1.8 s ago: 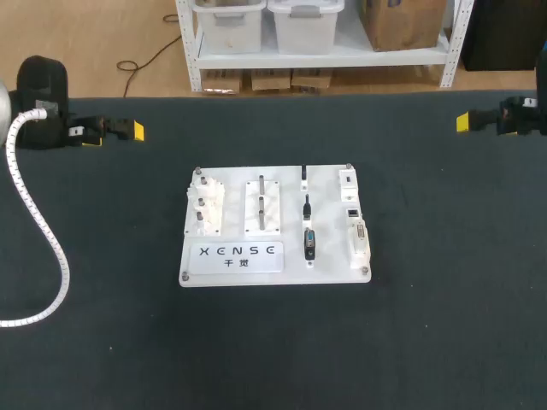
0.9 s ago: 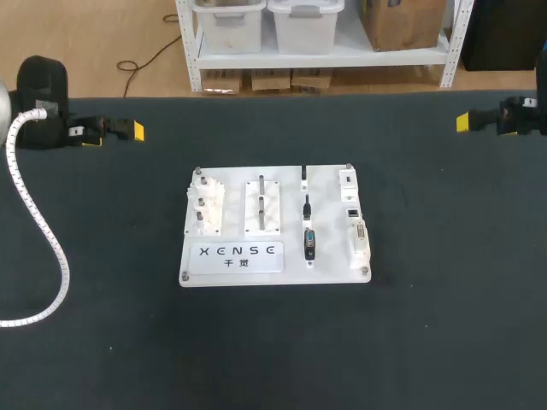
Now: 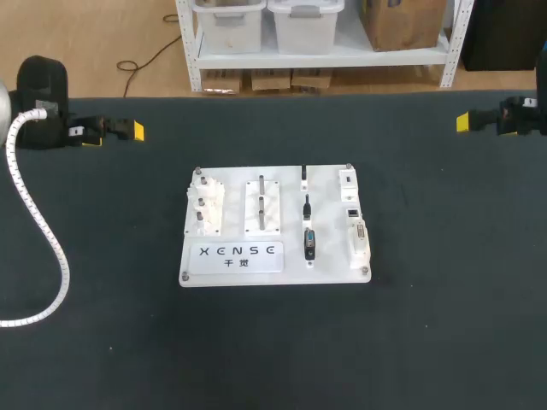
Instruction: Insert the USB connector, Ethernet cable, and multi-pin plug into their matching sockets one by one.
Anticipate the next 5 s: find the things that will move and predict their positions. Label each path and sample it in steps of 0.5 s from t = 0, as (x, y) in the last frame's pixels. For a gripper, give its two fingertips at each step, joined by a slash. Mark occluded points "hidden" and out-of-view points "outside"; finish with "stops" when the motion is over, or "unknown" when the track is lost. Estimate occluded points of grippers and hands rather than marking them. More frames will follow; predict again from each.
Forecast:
left gripper: (144, 133)/(102, 141) (159, 147)/(120, 137) (173, 162)/(139, 135) (185, 179)/(173, 140) (202, 181)/(199, 140) (220, 187)/(219, 145) (238, 194)/(238, 152) stops

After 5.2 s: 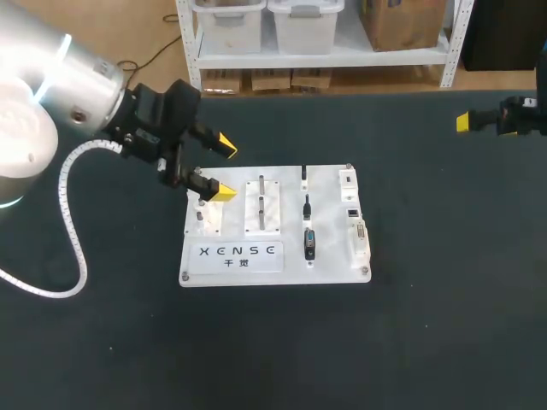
right gripper: (457, 125)/(498, 131) (379, 122)/(429, 125) (319, 154)/(373, 155) (292, 160)/(347, 163) (280, 164)/(335, 168) (279, 167)/(333, 170) (277, 169)/(330, 173) (279, 171)/(331, 174) (284, 172)/(335, 176) (294, 177)/(327, 179) (297, 178)/(319, 179)

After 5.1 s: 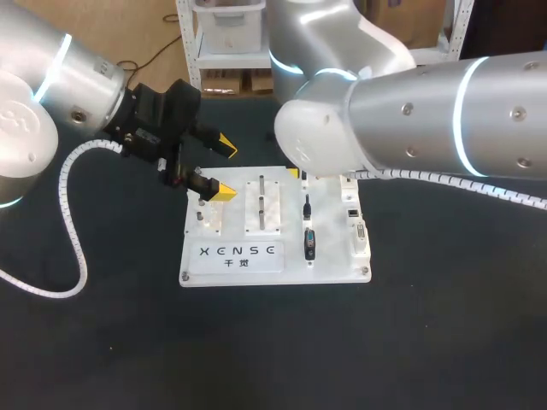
small black USB connector: (303, 173) (303, 172) (306, 168) (320, 160) (344, 169) (346, 170) (348, 171) (350, 172) (352, 171) (352, 173) hidden
right gripper: (297, 178)/(317, 179) (299, 177)/(312, 178) (302, 173)/(310, 174) (317, 164)/(325, 165) (341, 173)/(348, 174) (343, 174)/(350, 175) (345, 176)/(352, 177) (347, 177)/(354, 178) (349, 177)/(356, 177) (348, 179)/(356, 179) (336, 183)/(354, 183)

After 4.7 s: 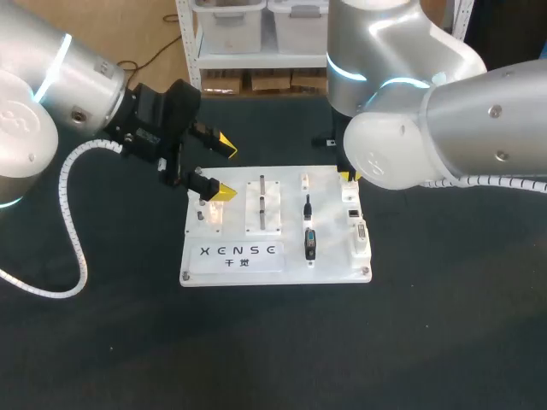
black Ethernet plug: (308, 208) (308, 208) (308, 208) (308, 208) (308, 208) (309, 205) (318, 192) (347, 194) (356, 197) (354, 199) (354, 203)
right gripper: (348, 181)/(356, 181) (328, 184)/(353, 184) (308, 186)/(350, 187) (297, 193)/(342, 194) (300, 206)/(326, 206) (304, 213)/(315, 213) (313, 200)/(323, 200) (342, 202)/(352, 202) (351, 206)/(362, 206) (349, 207)/(359, 207) (349, 211)/(359, 211)

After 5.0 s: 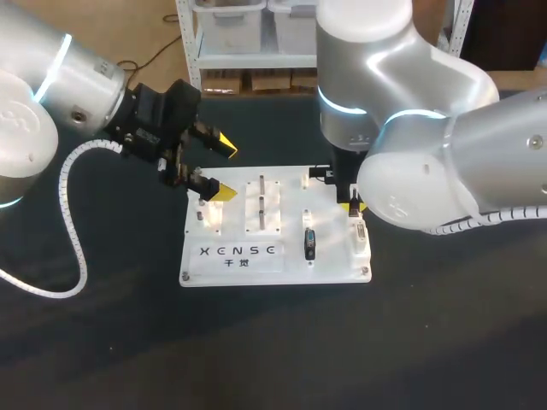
black multi-pin plug with blue insert: (310, 244) (310, 244) (310, 244) (310, 244) (310, 244) (310, 244) (310, 244) (310, 243) (333, 230) (357, 219) (363, 222)
right gripper: (349, 211)/(359, 211) (329, 204)/(363, 204) (308, 206)/(362, 206) (286, 239)/(341, 237) (283, 247)/(339, 243) (287, 248)/(343, 244) (296, 248)/(334, 247) (303, 247)/(320, 246) (327, 234)/(341, 234) (351, 224)/(365, 223) (357, 228)/(371, 227)

